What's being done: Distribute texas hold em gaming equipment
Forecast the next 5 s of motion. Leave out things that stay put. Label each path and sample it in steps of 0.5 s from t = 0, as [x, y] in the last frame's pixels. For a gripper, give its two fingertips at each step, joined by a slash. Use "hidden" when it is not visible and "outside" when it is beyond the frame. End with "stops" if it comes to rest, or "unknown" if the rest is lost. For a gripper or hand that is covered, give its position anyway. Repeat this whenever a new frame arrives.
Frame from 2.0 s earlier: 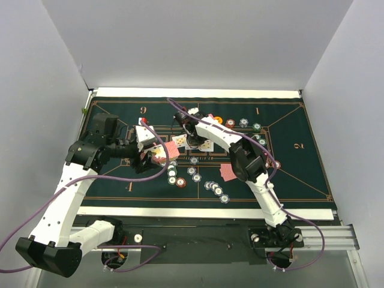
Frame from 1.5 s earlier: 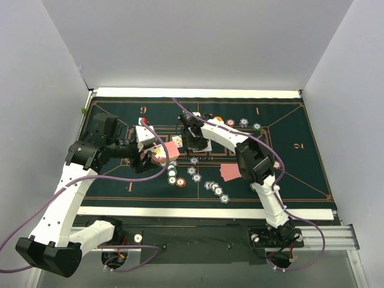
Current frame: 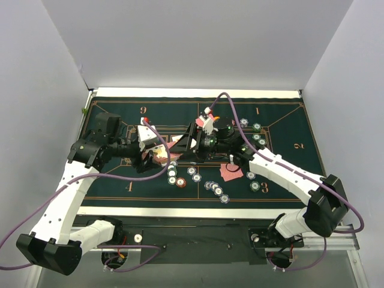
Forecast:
red-backed playing card: [170, 150] [172, 150] [177, 149] [185, 144] [197, 143] [208, 146] [210, 149] stops
right gripper: [170, 149]/[177, 158] [172, 150]/[174, 152] [179, 146]/[181, 148] [189, 141]/[190, 143] [203, 140]/[204, 142] [213, 142]/[215, 143] [213, 144]/[216, 146] [213, 145]/[218, 147] [204, 142]/[213, 147] [188, 141]/[200, 148] [176, 142]/[189, 149]

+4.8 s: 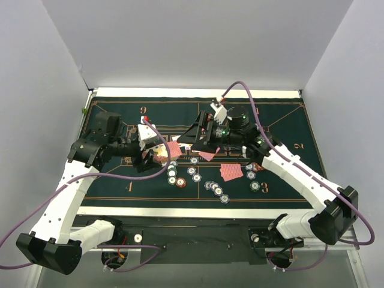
red-backed playing card: [172, 150] [172, 150] [172, 149] [172, 149] [173, 149] [175, 149] [178, 148] [178, 148] [178, 147] [180, 146] [190, 139]
right gripper: [177, 140]/[191, 148] [174, 144]/[184, 151] [172, 147]/[179, 153] [174, 145]/[181, 151] [173, 148]/[179, 153] [177, 147]/[179, 149] [185, 144]/[188, 148] [180, 144]/[189, 151] [177, 147]/[179, 149] [180, 145]/[182, 147] [193, 137]/[195, 138]

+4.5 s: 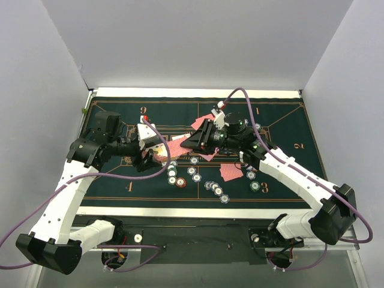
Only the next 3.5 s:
deck of playing cards: [166, 152] [166, 152] [166, 152] [166, 153] [166, 160] [161, 174] [159, 184] [160, 190]
red-backed playing card: [181, 146] [191, 139] [201, 139] [209, 149] [210, 151] [214, 153] stops
left gripper: [161, 164]/[158, 145] [161, 164]/[158, 146] [161, 164]/[158, 146] [161, 165]/[158, 147] [160, 171]/[159, 153] [155, 184]/[156, 167] [153, 193]/[154, 177] [154, 197]/[154, 182]
right gripper: [180, 145]/[182, 146] [194, 136]/[196, 138] [206, 135]/[208, 137] [214, 145]/[217, 146] [215, 147]/[219, 148] [217, 147]/[231, 151] [216, 143]/[237, 150] [218, 142]/[239, 148]

